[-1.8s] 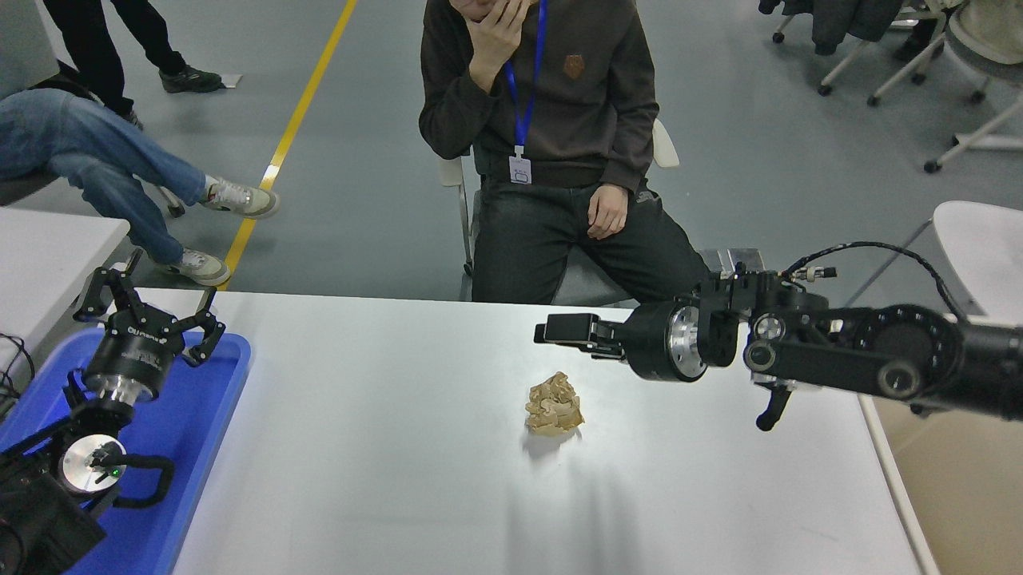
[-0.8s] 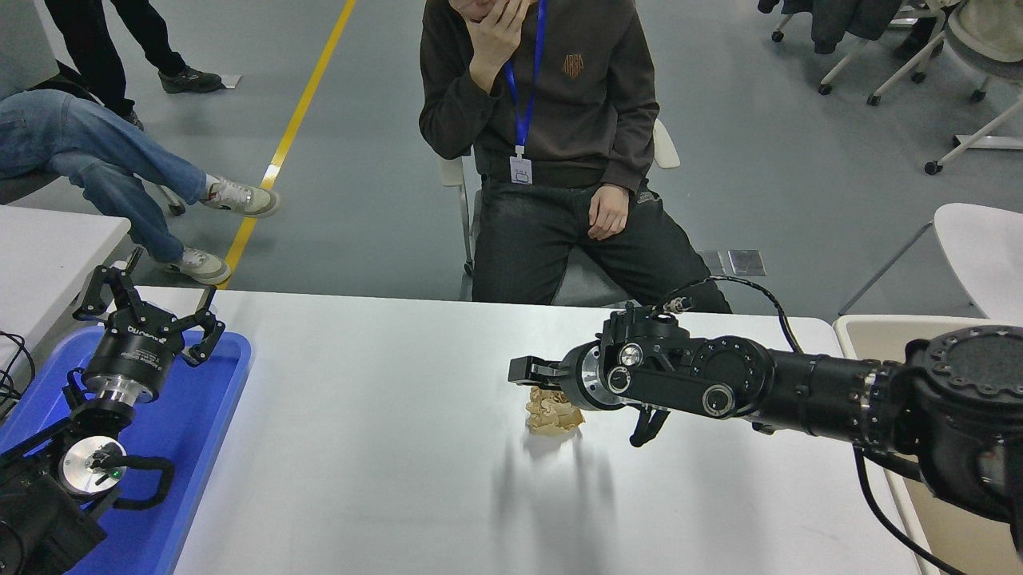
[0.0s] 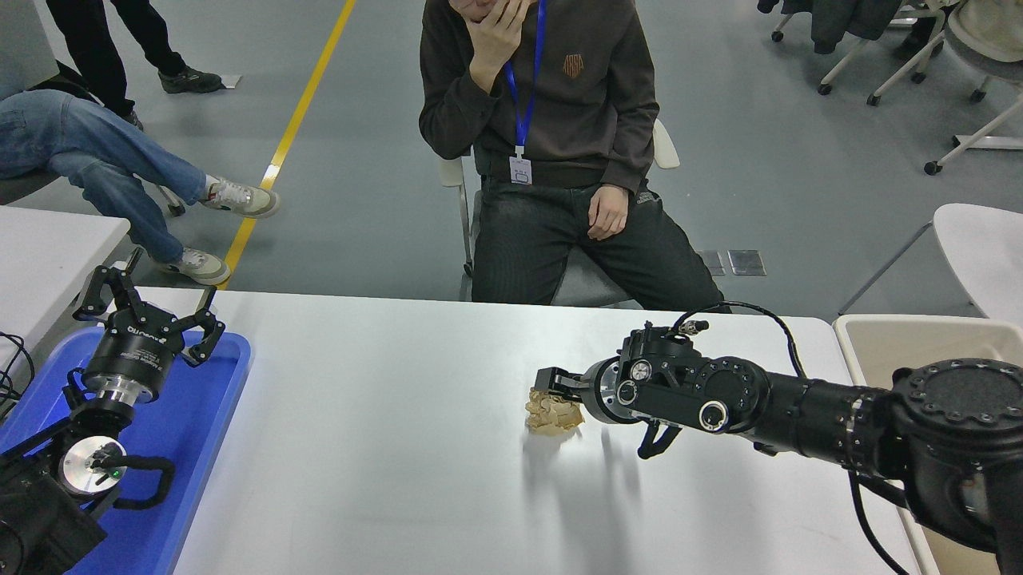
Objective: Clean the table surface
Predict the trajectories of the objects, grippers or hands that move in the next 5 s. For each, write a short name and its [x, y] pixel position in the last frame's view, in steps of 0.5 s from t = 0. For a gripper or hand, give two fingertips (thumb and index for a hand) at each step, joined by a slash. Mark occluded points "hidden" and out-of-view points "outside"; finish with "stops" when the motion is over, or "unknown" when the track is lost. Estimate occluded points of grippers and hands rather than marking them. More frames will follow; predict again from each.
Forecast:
crumpled brown paper ball: [553, 406] [553, 406] [553, 406] [553, 406] [555, 406] [559, 412] [545, 407] [514, 384] [542, 354] [618, 284] [724, 251]
left hand: [470, 19]/[502, 0] [459, 25]/[488, 5] [407, 45]/[411, 30] [361, 61]/[350, 49] [343, 67]/[330, 54] [350, 69]/[339, 56] [378, 50]/[370, 39] [461, 57]/[474, 45] [450, 25]/[461, 11] [434, 18]/[437, 2] [426, 16]/[433, 0]
right hand: [590, 220]/[591, 235] [583, 221]/[585, 235] [551, 223]/[552, 237] [521, 222]/[521, 237] [507, 221]/[507, 235] [513, 224]/[513, 236] [530, 222]/[530, 235] [551, 213]/[555, 224] [565, 217]/[567, 228] [558, 220]/[560, 231] [544, 220]/[546, 232]
robot's right gripper: [542, 387]/[598, 404] [538, 376]/[593, 394] [519, 381]/[571, 396] [520, 394]/[572, 404] [530, 410]/[574, 414] [554, 431]/[554, 431] [531, 426]/[531, 426] [506, 406]/[506, 406] [542, 372]/[542, 372] [608, 307]/[608, 307] [722, 270]/[722, 270]

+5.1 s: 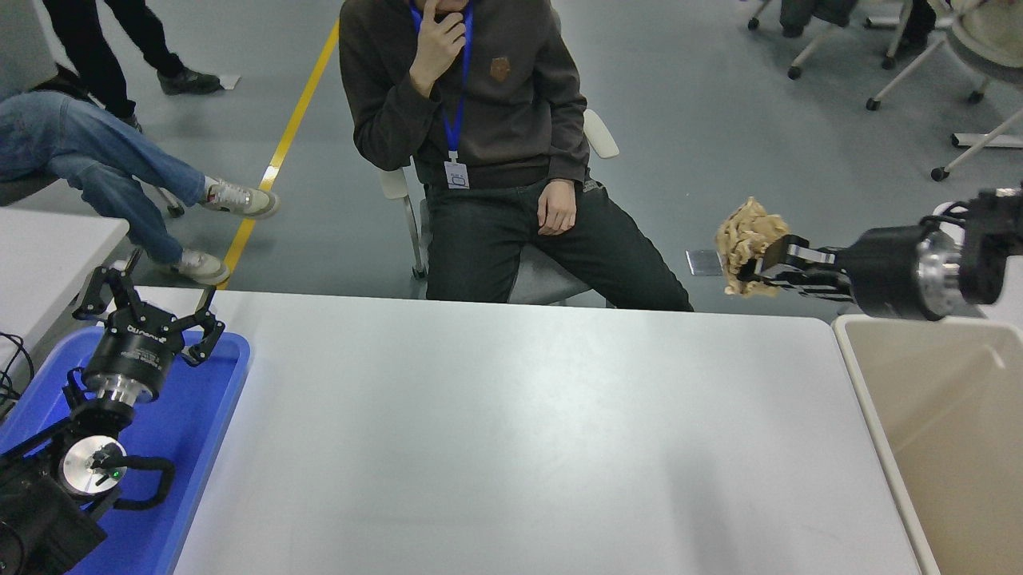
crumpled brown paper ball: [751, 246] [897, 257] [974, 292] [1019, 339] [1021, 377] [1019, 411] [1005, 418] [1010, 422] [975, 449] hidden hidden
left hand: [425, 16]/[433, 0] [425, 16]/[433, 0] [452, 22]/[465, 4] [467, 26]/[482, 8] [460, 24]/[474, 6] [458, 24]/[473, 6] [458, 24]/[474, 5] [459, 24]/[475, 5] [461, 24]/[478, 5] [467, 27]/[483, 11] [474, 31]/[488, 20]
right hand: [540, 220]/[542, 232] [548, 217]/[551, 230] [576, 218]/[579, 230] [588, 219]/[589, 231] [581, 219]/[583, 231] stops
robot's right gripper: [755, 270]/[755, 270] [880, 279]/[880, 279] [973, 317]/[973, 317] outside outside [1017, 428]/[1017, 428] [987, 432]/[987, 432] [1001, 435]/[1001, 435] [985, 424]/outside [991, 420]/outside outside

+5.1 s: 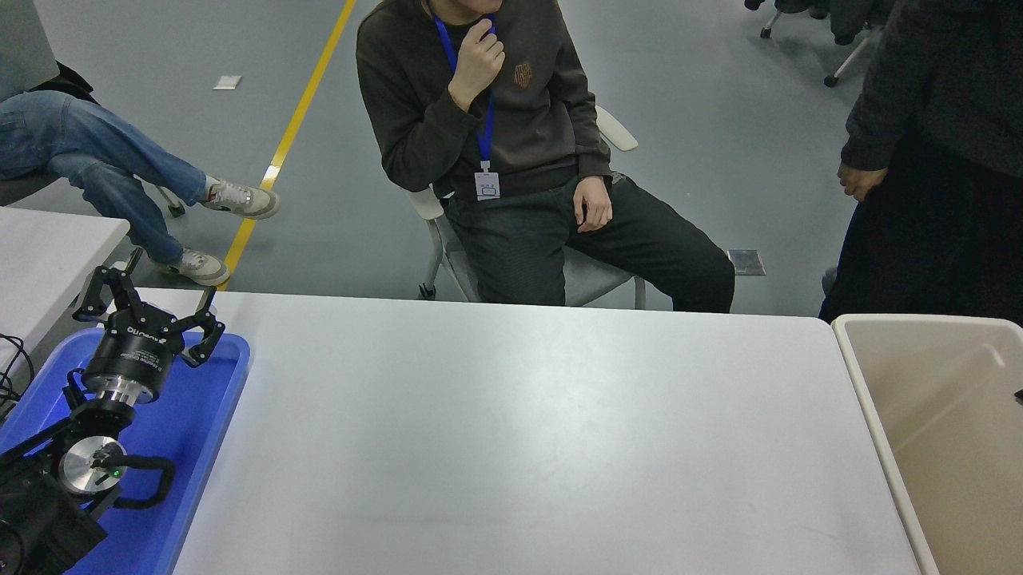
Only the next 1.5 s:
robot's right gripper: outside outside/[1002, 390] [959, 286]/[896, 325] [900, 259]/[833, 291]

